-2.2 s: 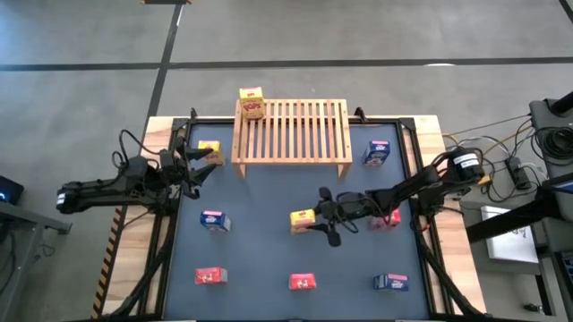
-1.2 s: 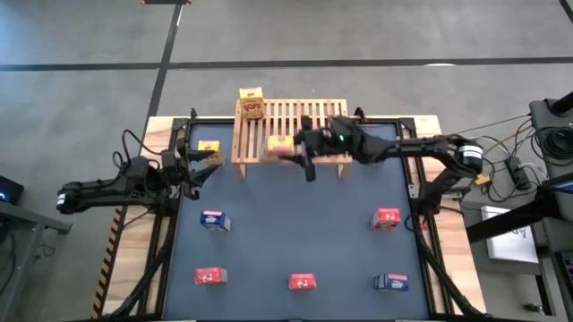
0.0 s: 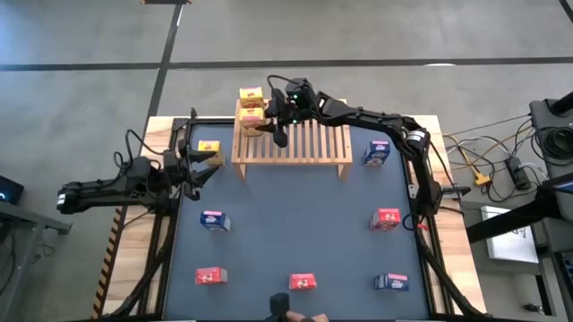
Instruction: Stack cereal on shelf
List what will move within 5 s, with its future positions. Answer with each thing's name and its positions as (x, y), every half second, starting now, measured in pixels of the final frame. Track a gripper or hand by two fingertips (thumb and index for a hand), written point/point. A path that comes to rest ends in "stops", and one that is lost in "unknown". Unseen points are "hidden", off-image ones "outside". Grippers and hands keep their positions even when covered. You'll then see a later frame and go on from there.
hand on the right: (291, 320)/(287, 312) (290, 320)/(289, 310) (301, 318)/(305, 309) outside outside outside outside outside outside outside outside
robot's left gripper: (217, 154)/(219, 166) (217, 154)/(220, 166) (219, 156)/(221, 168) (219, 157)/(222, 169) (221, 153)/(226, 164) (207, 137)/(216, 147) (203, 132)/(215, 145) (206, 134)/(215, 147) (204, 137)/(212, 151) (205, 145)/(211, 157) (205, 143)/(209, 151)
robot's right gripper: (257, 126)/(257, 118) (258, 129)/(258, 116) (266, 127)/(268, 112) (289, 137)/(291, 123) (316, 172)/(317, 156) (325, 184)/(326, 168) (325, 182)/(325, 166) (323, 185)/(323, 169) stops

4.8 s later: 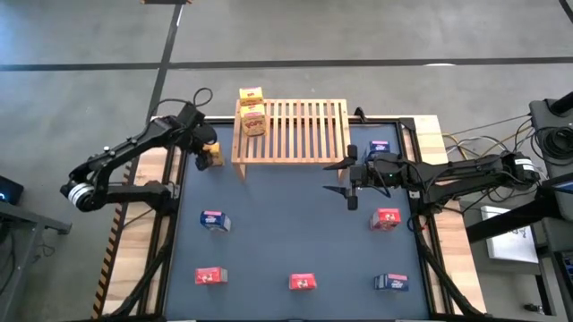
yellow cereal box: (211, 155) (214, 148) (216, 141) (226, 138) (247, 139) (252, 137) stops
robot's left gripper: (206, 147)/(210, 156) (205, 135)/(209, 141) (208, 128)/(211, 135) (227, 127)/(228, 134) (246, 128)/(247, 136) (251, 126)/(252, 135) (248, 123)/(249, 135) (222, 118)/(224, 131) (223, 157)/(222, 169) (232, 183)/(229, 197) (241, 194)/(239, 208)

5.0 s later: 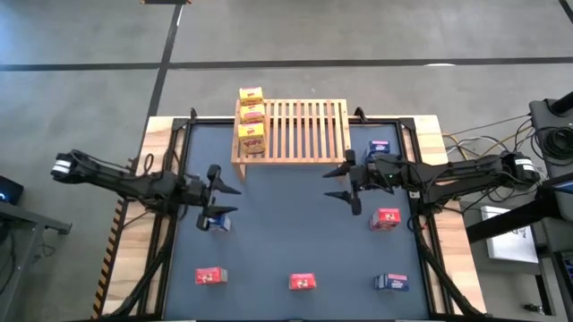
blue cereal box: (376, 153) (376, 153) (376, 153) (376, 153) (376, 153) (376, 153) (376, 153) (377, 153) (377, 152) (378, 146) (382, 132)
robot's left gripper: (241, 194)/(239, 208) (249, 198)/(247, 211) stops
robot's right gripper: (324, 192)/(322, 177) (327, 205)/(321, 190) (340, 192)/(338, 176) (368, 149)/(378, 140) (374, 144)/(387, 139) (369, 151)/(388, 146) (368, 150)/(389, 147) (367, 154)/(387, 151) (370, 154)/(385, 152) (371, 150)/(385, 148) (378, 134)/(393, 130)

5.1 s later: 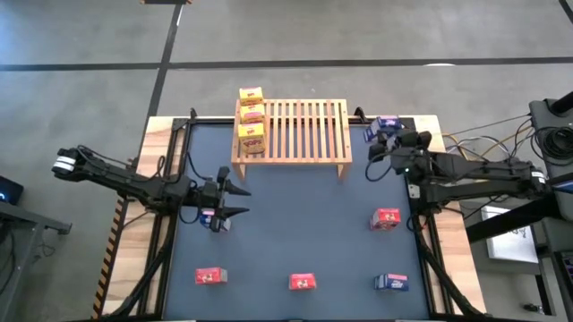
blue cereal box: (382, 129) (357, 114) (324, 108) (311, 107) (299, 106) (294, 106) stops
robot's right gripper: (377, 131)/(392, 127) (354, 116)/(369, 112) (319, 110)/(335, 106) (293, 105)/(310, 101) (287, 106)/(304, 102) (287, 107)/(303, 102) stops

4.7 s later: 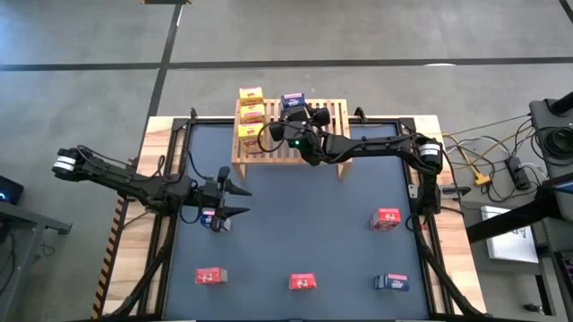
robot's right gripper: (283, 109)/(304, 103) (283, 109)/(304, 103) (285, 109)/(302, 103) (293, 107)/(310, 102) (292, 111)/(308, 106) stops

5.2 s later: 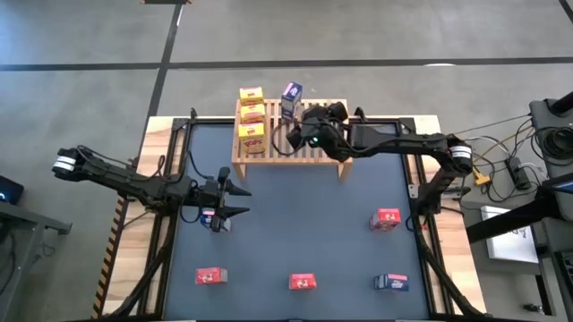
robot's left gripper: (252, 196)/(250, 208) (254, 174)/(256, 187) (274, 120)/(278, 132) (284, 89)/(291, 101) (287, 88)/(297, 105) (288, 90)/(298, 104) (288, 87)/(297, 101) (285, 85)/(296, 98) (285, 87)/(296, 99) (288, 95)/(292, 102) (286, 94)/(288, 103)
robot's right gripper: (296, 119)/(316, 107) (316, 153)/(331, 135) (334, 179)/(340, 158) (334, 188)/(338, 167) (334, 192)/(337, 172) stops

